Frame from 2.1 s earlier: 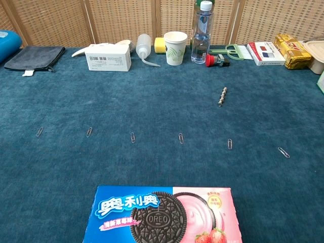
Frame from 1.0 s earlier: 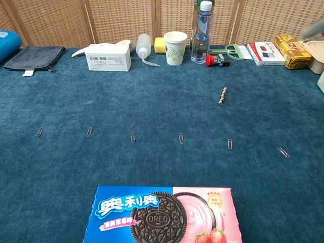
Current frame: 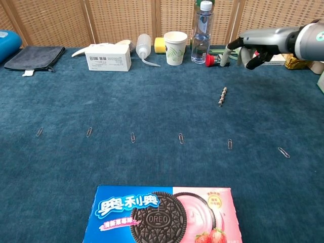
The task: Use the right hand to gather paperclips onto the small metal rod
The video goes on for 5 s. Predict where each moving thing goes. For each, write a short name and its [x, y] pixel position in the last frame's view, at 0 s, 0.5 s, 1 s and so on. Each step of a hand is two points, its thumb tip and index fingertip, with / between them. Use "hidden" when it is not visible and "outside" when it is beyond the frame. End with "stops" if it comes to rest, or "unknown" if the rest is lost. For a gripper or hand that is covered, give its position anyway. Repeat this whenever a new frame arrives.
small beaded metal rod: [223, 97] [223, 97] [223, 97] [225, 97] [230, 98] [237, 98] stops
right robot hand: [244, 52]/[222, 65] [231, 61]/[217, 78] [224, 70]/[215, 86] [229, 75]/[221, 91] [240, 79]/[232, 94] [250, 82]/[243, 96] [251, 62]/[232, 63] [254, 39]/[245, 20] [252, 48]/[254, 32] [244, 79]/[253, 74] [228, 82]/[224, 74]

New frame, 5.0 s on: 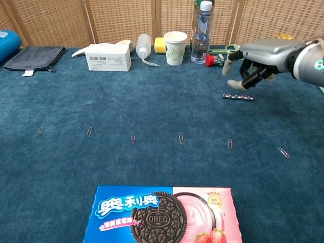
right robot hand: [228, 82]/[224, 74] [233, 81]/[219, 52] [242, 84]/[226, 67] [238, 84]/[236, 86] [235, 83]/[230, 84] [234, 90]/[226, 86] [238, 99]/[220, 80] [235, 98]/[229, 89] [235, 95]/[233, 88] [240, 96]/[238, 89] [242, 98]/[241, 91]

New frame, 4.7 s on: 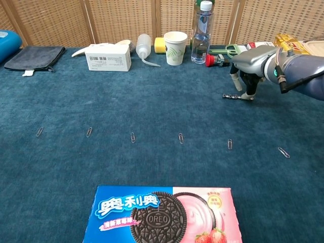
small beaded metal rod: [238, 98] [238, 98] [239, 97] [241, 97] [242, 97] [242, 96] [242, 96] [242, 96] [241, 96] [239, 91] [244, 82]
right robot hand: [242, 97]/[240, 90] [242, 98]/[241, 91] [244, 98]/[243, 91] [246, 99]/[245, 92] [247, 99]/[246, 93] [247, 99]/[247, 93] [247, 100]/[247, 94] [247, 100]/[247, 94] [246, 99]/[246, 93] [245, 94]/[246, 88] [251, 86]/[254, 80]

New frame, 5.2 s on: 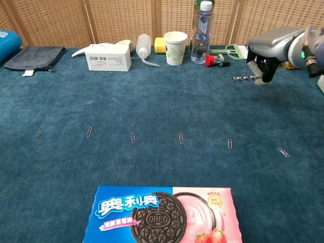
small beaded metal rod: [248, 78] [268, 85] [274, 105] [284, 121] [298, 134] [294, 139] [253, 128] [237, 136] [234, 100] [236, 74] [237, 87]
silver paperclip: [284, 152] [284, 152] [284, 152] [284, 152] [284, 152] [281, 150] [243, 138] [228, 147] [222, 108] [223, 79] [223, 87]
silver paperclip: [230, 144] [230, 144] [230, 144] [230, 144] [230, 144] [230, 144] [230, 144] [228, 145] [222, 108] [222, 81] [223, 88]
right robot hand: [255, 82]/[259, 75] [275, 88]/[281, 81] [284, 105]/[289, 99] [295, 121]/[300, 115] [309, 133]/[313, 127] [305, 138]/[308, 132] [265, 127]/[267, 122] [248, 135]/[251, 129] [245, 101]/[248, 94] [245, 78]/[250, 72] [242, 85]/[244, 80]

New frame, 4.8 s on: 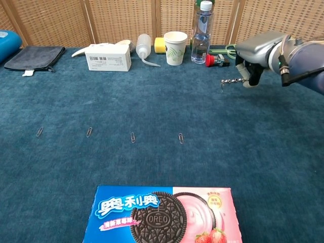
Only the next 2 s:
small beaded metal rod: [236, 80] [237, 97] stops
silver paperclip: [222, 84] [224, 92] stops
right robot hand: [244, 85]/[248, 78] [239, 86]/[237, 84] [255, 67]/[245, 51] [289, 49]/[294, 26] outside

